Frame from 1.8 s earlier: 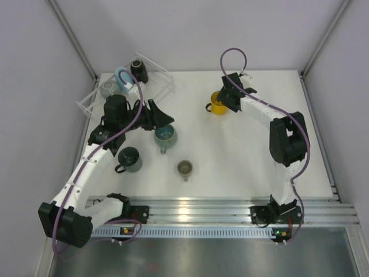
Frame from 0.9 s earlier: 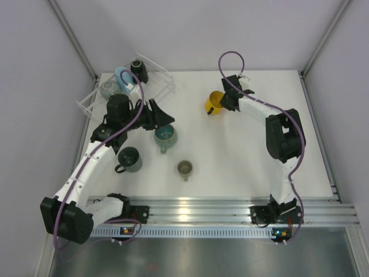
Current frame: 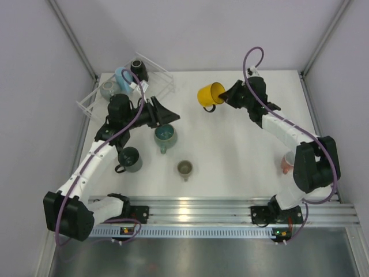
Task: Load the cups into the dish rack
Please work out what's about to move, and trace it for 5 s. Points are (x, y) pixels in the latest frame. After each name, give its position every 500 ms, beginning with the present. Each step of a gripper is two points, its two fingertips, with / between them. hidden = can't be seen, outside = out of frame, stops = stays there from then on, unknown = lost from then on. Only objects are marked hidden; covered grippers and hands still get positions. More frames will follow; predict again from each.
yellow mug: (210, 95) (205, 87) (201, 90) (200, 93) (200, 95) (202, 97) (186, 93) (131, 91) (109, 95) (105, 97) hidden
robot's left gripper: (174, 117)/(179, 116) (186, 111)/(190, 111) (200, 112)/(203, 112) (206, 110)/(207, 109) (207, 111)/(208, 110) (208, 113)/(208, 112) (193, 110)/(194, 110) (138, 104)/(140, 103) (115, 112)/(117, 111) (110, 112)/(111, 111) (107, 116)/(109, 115)
robot's right gripper: (220, 96)/(221, 97) (212, 87)/(213, 87) (206, 89)/(206, 90) (205, 92)/(205, 93) (203, 95)/(203, 95) (202, 100)/(203, 102) (215, 102)/(221, 106) (221, 102)/(230, 106) (226, 102)/(236, 105) (227, 103)/(237, 105) (228, 102)/(239, 105)

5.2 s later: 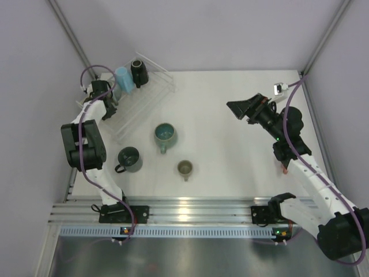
salmon pink mug: (290, 162) (290, 162) (290, 162) (290, 162) (290, 162) (290, 162) (290, 162) (290, 161) (282, 147) (261, 122) (240, 109)
robot's left gripper: (107, 117)/(110, 116) (102, 116)/(108, 112) (98, 108)/(107, 102) (112, 102)/(122, 95) (172, 117)/(182, 116) (173, 126)/(182, 127) (174, 132)/(183, 133) (174, 133)/(184, 134) (175, 134)/(184, 135) (182, 132)/(189, 133) (190, 125)/(195, 126)
robot's right gripper: (228, 102)/(240, 105) (230, 102)/(241, 105) (240, 98)/(254, 109) (258, 115)/(271, 130) (274, 130)/(285, 143) (294, 148)/(299, 165) (301, 160)/(302, 173) (297, 157)/(303, 167) (290, 152)/(291, 153) (264, 122)/(264, 123) (237, 108)/(237, 109)

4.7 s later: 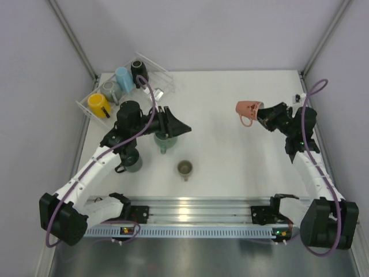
salmon pink mug: (249, 111) (232, 108) (220, 110) (216, 108) (208, 106) (171, 82) (148, 73) (147, 79) (151, 84) (154, 85) (155, 85)
robot's left gripper: (185, 127)/(191, 128) (200, 126)/(205, 129) (211, 124)/(217, 127) (219, 121)/(219, 122) (213, 120)/(214, 120) (175, 91)/(177, 92) (146, 84)/(148, 85) (145, 88)/(147, 89) (149, 92)/(151, 93) (152, 94)/(154, 95) (150, 92)/(155, 93)
robot's right gripper: (252, 111)/(252, 112) (231, 107)/(231, 107) (218, 109)/(218, 110) (211, 107)/(211, 108) (215, 109)/(213, 114) (235, 107)/(237, 114) (234, 113)/(241, 118) (235, 115)/(243, 119) (235, 115)/(244, 119) (236, 114)/(245, 118) (236, 112)/(246, 116)

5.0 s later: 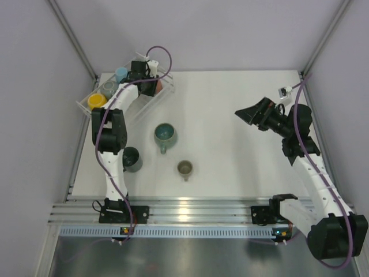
round teal mug: (165, 136) (165, 136) (165, 136) (165, 136) (165, 136) (167, 139) (177, 131) (187, 111) (191, 97) stops
robot's left gripper: (150, 92)/(155, 93) (141, 78)/(149, 79) (142, 78)/(151, 78) (143, 100)/(151, 99) (137, 105)/(146, 104) (136, 106)/(144, 106) (151, 108)/(158, 108) (165, 107)/(168, 105) (182, 113)/(184, 110) (193, 116)/(195, 113) (196, 115)/(196, 114)
robot's right gripper: (236, 112)/(246, 116) (217, 116)/(232, 118) (189, 113)/(204, 112) (173, 124)/(184, 122) (171, 133)/(180, 131) (174, 137)/(175, 136) (189, 126)/(190, 126) (196, 104)/(197, 104) (195, 95)/(196, 95) stops

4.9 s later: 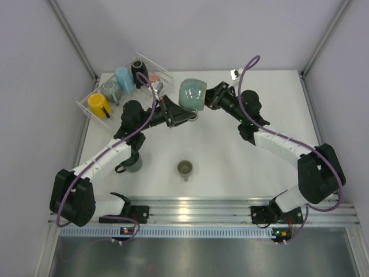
round teal mug: (193, 96) (191, 95) (175, 91) (147, 86) (140, 88) (135, 89) (138, 94) stops
robot's left gripper: (195, 115)/(196, 113) (196, 118)/(196, 117) (175, 107)/(178, 107) (140, 99)/(143, 99) (134, 99)/(138, 100) (131, 100)/(135, 100) (135, 104)/(138, 104) (135, 104)/(139, 104) (129, 95)/(136, 95) (135, 90)/(141, 89) (135, 100)/(142, 99)
robot's right gripper: (194, 93)/(194, 93) (198, 98)/(204, 99) (213, 98)/(222, 99) (220, 100)/(230, 100) (224, 102)/(236, 102) (225, 103)/(239, 103) (225, 104)/(239, 103) (224, 104)/(238, 104) (219, 109)/(233, 110) (196, 141)/(206, 137) (190, 159)/(197, 155)

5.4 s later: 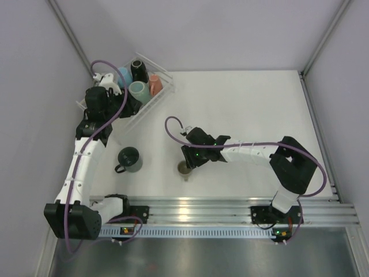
small olive-beige cup: (184, 169) (181, 167) (186, 134) (197, 101) (198, 100) (200, 100) (201, 100) (194, 100) (153, 94) hidden hidden
robot's left gripper: (134, 104)/(141, 103) (138, 106)/(144, 105) (151, 107)/(156, 107) (173, 107)/(176, 108) (191, 110)/(193, 110) (199, 110)/(199, 109) (200, 110)/(200, 110) (193, 110)/(194, 110) (154, 103)/(156, 102) (126, 109)/(128, 109) (122, 110)/(124, 110)
robot's right gripper: (188, 166)/(194, 163) (187, 166)/(187, 165) (191, 129)/(192, 129) (201, 100)/(201, 101) (201, 97)/(201, 97) (202, 97)/(202, 97) (202, 102)/(204, 101) (208, 109)/(217, 106) (216, 110)/(230, 107) (217, 112)/(231, 109) (218, 113)/(233, 109)

